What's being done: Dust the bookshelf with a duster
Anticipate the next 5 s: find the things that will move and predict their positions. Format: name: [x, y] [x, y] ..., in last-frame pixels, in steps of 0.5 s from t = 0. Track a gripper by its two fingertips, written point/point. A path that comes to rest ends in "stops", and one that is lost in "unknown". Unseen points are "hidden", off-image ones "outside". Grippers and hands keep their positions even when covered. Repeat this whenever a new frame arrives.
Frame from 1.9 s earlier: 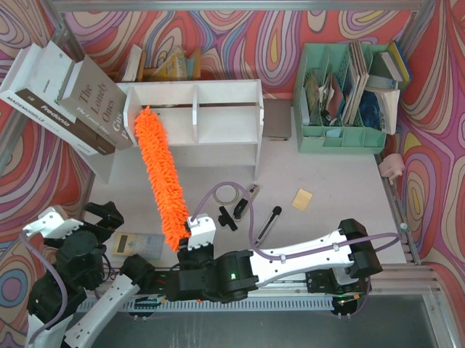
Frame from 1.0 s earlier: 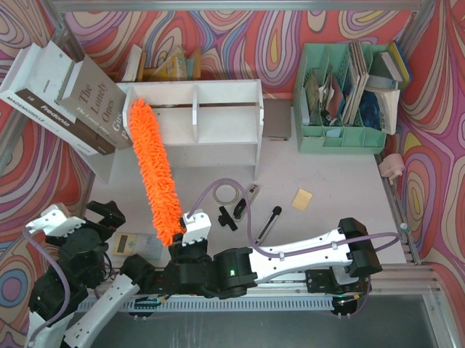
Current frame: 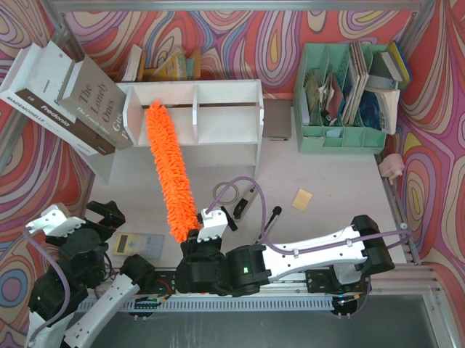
orange fluffy duster: [176, 184] [164, 185] [190, 177] [160, 185] [184, 176] [189, 177] [194, 178] [185, 174] [176, 176] [179, 176] [184, 175]
robot's right gripper: [183, 244]/[191, 242] [175, 245]/[182, 243] [191, 240]/[198, 240] [170, 247]/[177, 245] [188, 237]/[195, 236] [193, 242]/[201, 241] [195, 239]/[203, 239] [188, 236]/[196, 235] [181, 235]/[189, 234] [177, 234]/[184, 232] [188, 233]/[195, 232]

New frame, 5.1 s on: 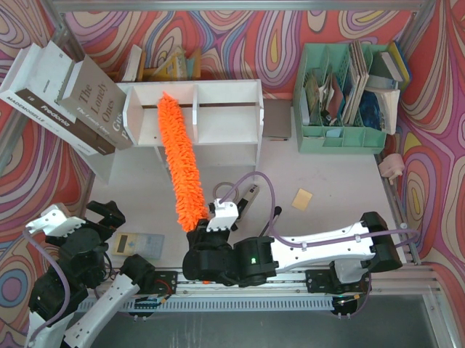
orange fluffy duster: [186, 175] [170, 180] [191, 175] [192, 175] [192, 172] [192, 163] [213, 152] [218, 169] [219, 177] [226, 176] [218, 177]
robot's right gripper: [190, 233]/[197, 232] [180, 239]/[188, 237] [196, 232]/[203, 232] [177, 241]/[185, 239] [200, 231]/[207, 231] [198, 221]/[205, 220] [215, 221]/[222, 221] [219, 235]/[226, 235] [213, 242]/[220, 242] [226, 238]/[233, 239] [209, 239]/[217, 240]

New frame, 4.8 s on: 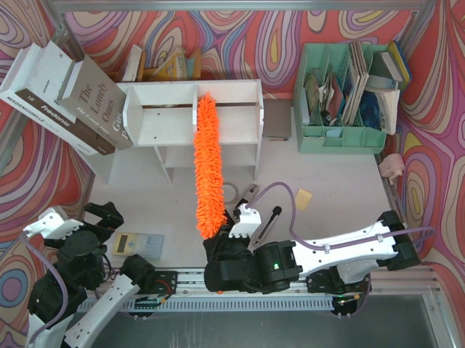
orange fluffy duster: [209, 178] [230, 174] [223, 174] [227, 172] [237, 170] [237, 169] [242, 166] [222, 161] [216, 168] [240, 168] [241, 153]
robot's right gripper: [206, 242]/[213, 242] [225, 235]/[232, 236] [213, 234]/[220, 234] [227, 230]/[234, 232] [219, 232]/[226, 232] [231, 228]/[238, 229] [235, 223]/[242, 225] [218, 223]/[226, 223] [213, 228]/[220, 229] [233, 227]/[240, 228] [242, 219]/[249, 220]

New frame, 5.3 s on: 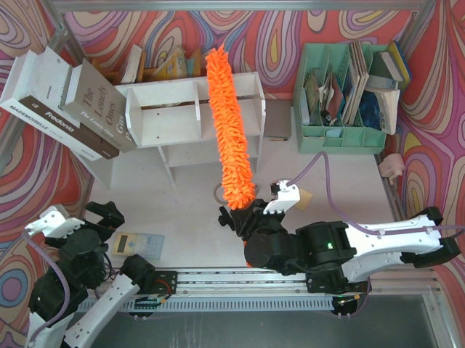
orange fluffy duster: [232, 141] [212, 150] [202, 185] [216, 212] [228, 218] [229, 206] [234, 196] [235, 190] [211, 196] [234, 186] [240, 182]
robot's right gripper: [233, 210]/[241, 210] [219, 222]/[227, 220] [219, 254]/[227, 251] [242, 281]/[250, 277] [249, 273]/[256, 270] [248, 260]/[255, 258] [244, 257]/[251, 254] [264, 248]/[271, 247] [237, 253]/[243, 250] [237, 246]/[243, 244] [244, 242]/[251, 241]

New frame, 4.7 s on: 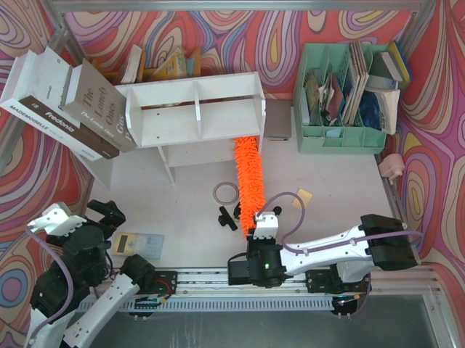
orange fluffy duster: [250, 180] [232, 183] [215, 187] [203, 190] [204, 189] [231, 183] [236, 182] [205, 188] [231, 179] [232, 178] [241, 174]
robot's right gripper: [251, 240]/[258, 240] [232, 245]/[239, 243] [223, 247]/[229, 244] [225, 244]/[231, 241] [224, 245]/[230, 242] [233, 241]/[240, 239] [248, 237]/[255, 237] [223, 246]/[229, 243] [241, 235]/[248, 234] [240, 237]/[247, 235] [246, 233]/[253, 232]

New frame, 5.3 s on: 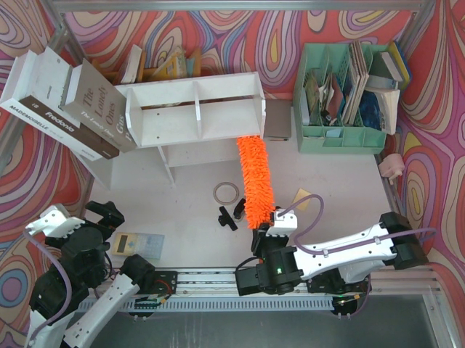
orange fluffy duster: [256, 170] [256, 172] [238, 179] [203, 187] [200, 188] [203, 177] [240, 168] [252, 166] [210, 179] [209, 187] [218, 186]
robot's right gripper: [257, 228]/[264, 229] [260, 231]/[267, 232] [253, 232]/[260, 232] [225, 243]/[232, 240] [222, 243]/[228, 240] [224, 233]/[230, 230] [246, 227]/[253, 226] [257, 226]/[263, 226] [229, 235]/[236, 233] [228, 243]/[234, 240] [241, 248]/[248, 245]

